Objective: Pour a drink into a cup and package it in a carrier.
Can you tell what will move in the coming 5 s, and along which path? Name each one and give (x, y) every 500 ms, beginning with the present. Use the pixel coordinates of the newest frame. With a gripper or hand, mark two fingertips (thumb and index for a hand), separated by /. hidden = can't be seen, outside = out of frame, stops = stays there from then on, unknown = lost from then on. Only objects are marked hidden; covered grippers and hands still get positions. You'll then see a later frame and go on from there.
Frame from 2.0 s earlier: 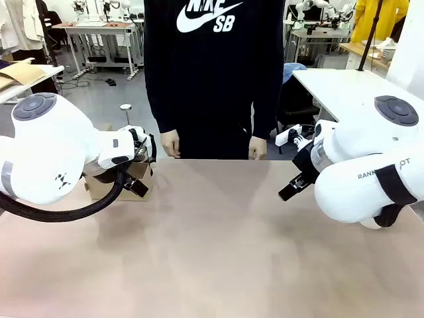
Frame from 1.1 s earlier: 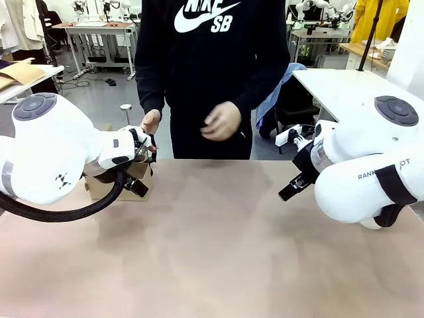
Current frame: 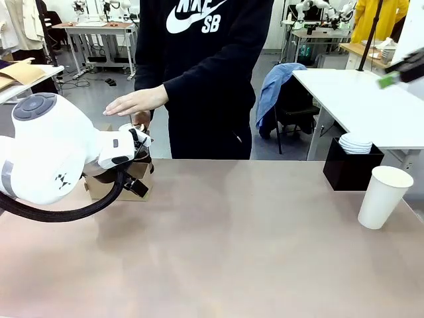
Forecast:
glass French press: (139, 148) (139, 148) (139, 148) (139, 148) (139, 148) (139, 148) (139, 148) (140, 146) (140, 144) (144, 109) (139, 77)
right gripper: (379, 84)/(387, 70) outside outside outside outside outside (414, 202)/(409, 180) (405, 203)/(402, 181) (396, 203)/(395, 182) (383, 203)/(384, 184) (369, 205)/(374, 187)
hand on the right: (118, 115)/(105, 114) (119, 119)/(107, 119) (121, 123)/(109, 123) (123, 124)/(111, 125) (124, 108)/(112, 129) (124, 110)/(113, 130) (125, 111)/(113, 131) (128, 106)/(116, 126) (132, 102)/(119, 122) (142, 69)/(131, 79) (143, 33)/(131, 42)

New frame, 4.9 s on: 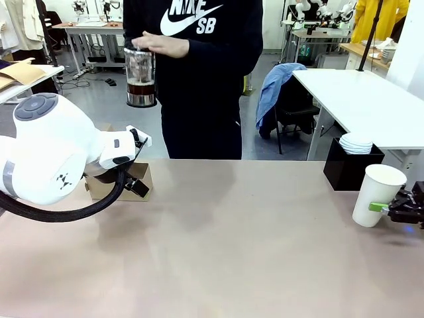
glass French press: (140, 77) (134, 79) (135, 85) (148, 85) (163, 83) (182, 86) (208, 91) (225, 99) (227, 106) stops
tall white paper cup: (377, 195) (377, 193) (374, 191) (338, 152) (274, 142) (253, 144) stops
right gripper: (370, 206)/(374, 186) (366, 201)/(372, 189) (364, 198)/(370, 186) (324, 155)/(333, 146) (259, 145)/(270, 136) (239, 146)/(251, 138) stops
hand on the left: outside outside outside outside (161, 60)/(159, 72) (175, 62)/(173, 74) (199, 64)/(196, 78) (224, 72)/(218, 84) (237, 81)/(227, 87) (241, 82)/(231, 87) (243, 80)/(236, 86)
hand on the right: (144, 33)/(132, 42) (138, 34)/(127, 45) (138, 40)/(127, 50) (152, 42)/(140, 51) (170, 38)/(161, 47) (186, 40)/(182, 50) (207, 45)/(212, 56) (222, 57)/(234, 70) (232, 66)/(248, 84) (235, 70)/(254, 89) (238, 70)/(257, 91)

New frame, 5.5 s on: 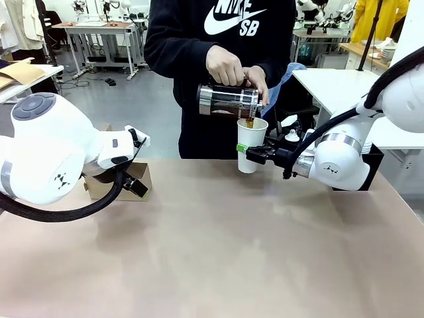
glass French press: (230, 102) (214, 106) (193, 111) (132, 140) (124, 147) stops
white plastic lid: (356, 139) (356, 139) (356, 139) (356, 139) (356, 139) (356, 139) (356, 139) (355, 122) (353, 78) (320, 94) (288, 110)
hand on the left: (244, 77)/(240, 84) (214, 81)/(210, 92) (182, 85)/(180, 100) (134, 119)/(137, 129) (129, 123)/(133, 133) (147, 148)/(155, 158) (176, 153)/(176, 161) (204, 152)/(201, 159) (231, 140)/(232, 152) (234, 139)/(235, 159) (237, 138)/(237, 165)
hand on the right: (242, 71)/(260, 93) (212, 70)/(223, 86) (182, 71)/(184, 81) (136, 106)/(125, 115) (133, 113)/(122, 122) (247, 120)/(252, 129) (308, 123)/(319, 133) (344, 108)/(360, 120) (344, 66)/(363, 81) (309, 84)/(326, 99) (274, 102)/(289, 117)

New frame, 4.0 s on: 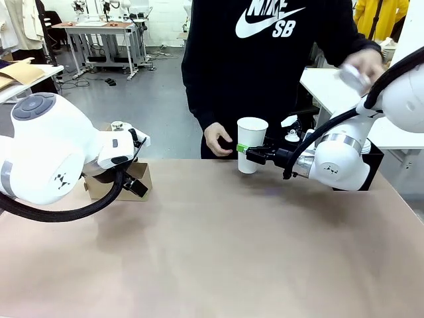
glass French press: (124, 147) (124, 147) (124, 147) (124, 147) (124, 147) (124, 147) (124, 147) (124, 147) (124, 147) (124, 147) (161, 139)
tall white paper cup: (251, 145) (251, 146) (252, 146) (252, 146) (250, 147) (251, 147) (251, 146) (251, 146) (250, 146) (250, 146) (265, 121)
white plastic lid: (353, 78) (320, 94) (288, 110) (255, 126) (254, 127) (254, 125) (253, 125) (254, 125) (254, 125) (254, 125) (269, 97)
right gripper: (237, 147)/(249, 139) (237, 148)/(250, 140) (237, 148)/(250, 140) (238, 149)/(250, 141) (237, 150)/(250, 142) (237, 149)/(250, 141) (237, 148)/(249, 140) (237, 149)/(249, 141) (237, 149)/(249, 141) (237, 149)/(249, 141) (251, 125)/(262, 118)
hand on the left: (231, 140)/(232, 152) (234, 139)/(235, 159) (237, 138)/(237, 165) (240, 137)/(240, 172) (240, 137)/(239, 174) (239, 139)/(241, 175) (238, 138)/(240, 173) (236, 154)/(235, 172) (182, 150)/(182, 159) (130, 127)/(134, 136) (157, 115)/(160, 126)
hand on the right: (344, 66)/(363, 81) (309, 84)/(326, 99) (274, 102)/(289, 117) (239, 121)/(252, 135) (237, 122)/(248, 135) (234, 121)/(247, 130) (238, 117)/(240, 131) (252, 95)/(255, 109) (266, 124)/(271, 132) (268, 133)/(274, 139) (271, 130)/(275, 136)

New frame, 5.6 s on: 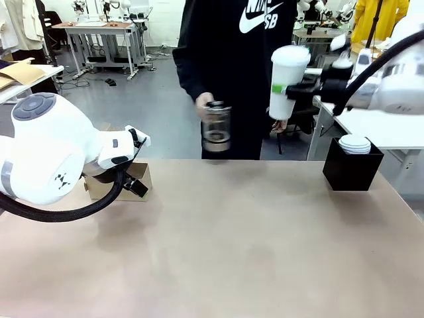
glass French press: (216, 127) (324, 103) (340, 75) (349, 71) (358, 68) (365, 75) (368, 76) stops
tall white paper cup: (288, 83) (295, 48) (296, 52) stops
white plastic lid: (291, 55) (300, 13) (301, 17) stops
left gripper: (144, 197)/(113, 186) (144, 197)/(113, 186) (144, 197)/(113, 186) (142, 191)/(111, 181) (140, 185)/(108, 176) (118, 137)/(84, 132) (119, 129)/(85, 126) (122, 137)/(91, 135) (115, 140)/(98, 140) (111, 141)/(107, 142) (112, 138)/(109, 138)
right gripper: (272, 88)/(282, 83) (278, 54)/(288, 50) (279, 58)/(289, 54) stops
hand on the left: (213, 104)/(211, 117) (309, 89)/(313, 99) (332, 72)/(332, 79) outside outside outside (348, 77)/(350, 87) (298, 111)/(302, 117) (299, 113)/(304, 115) (296, 115)/(302, 118) (295, 116)/(301, 119)

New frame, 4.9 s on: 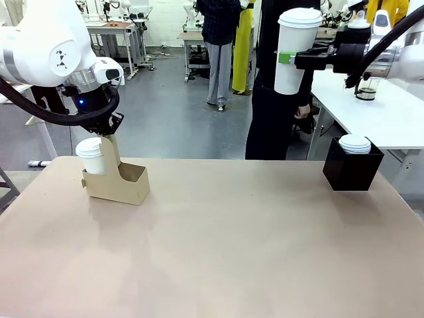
tall white paper cup: (296, 52) (296, 52) (296, 52) (296, 52) (296, 52) (296, 52) (296, 52) (295, 54) (279, 85) (264, 122) (266, 126)
white plastic lid: (301, 17) (301, 17) (301, 17) (301, 17) (301, 17) (301, 17) (301, 17) (301, 20) (286, 55) (269, 93) (270, 97)
brown cardboard cup carrier: (115, 176) (121, 157) (170, 172) (207, 190) (232, 207) (234, 211) stops
white paper cup with lid: (95, 165) (99, 144) (146, 158) (184, 178) (211, 197) (214, 201) stops
left gripper: (111, 142)/(108, 142) (117, 121)/(113, 121) (166, 131)/(162, 131) (203, 154)/(200, 154) (230, 176)/(228, 176) (235, 182)/(233, 182) (241, 180)/(231, 180) (254, 154)/(223, 154) (216, 131)/(176, 129) (150, 159)/(117, 151) (146, 165)/(115, 154)
right gripper: (279, 58)/(289, 54) (279, 58)/(289, 54) (279, 58)/(289, 54) (279, 58)/(289, 54) (279, 58)/(289, 54) (279, 58)/(289, 54) (279, 58)/(289, 54) (280, 60)/(289, 56) (267, 93)/(275, 85) (256, 134)/(262, 119) (258, 138)/(264, 123)
hand on the left: (295, 116)/(301, 119) (294, 117)/(300, 119) (293, 117)/(299, 120) (292, 116)/(298, 119) (288, 113)/(294, 117) outside outside outside (199, 111)/(198, 115) (199, 114)/(199, 119) (199, 123)/(197, 127)
hand on the right: outside outside outside outside outside outside (285, 98)/(290, 102) (276, 101)/(278, 105) outside outside outside

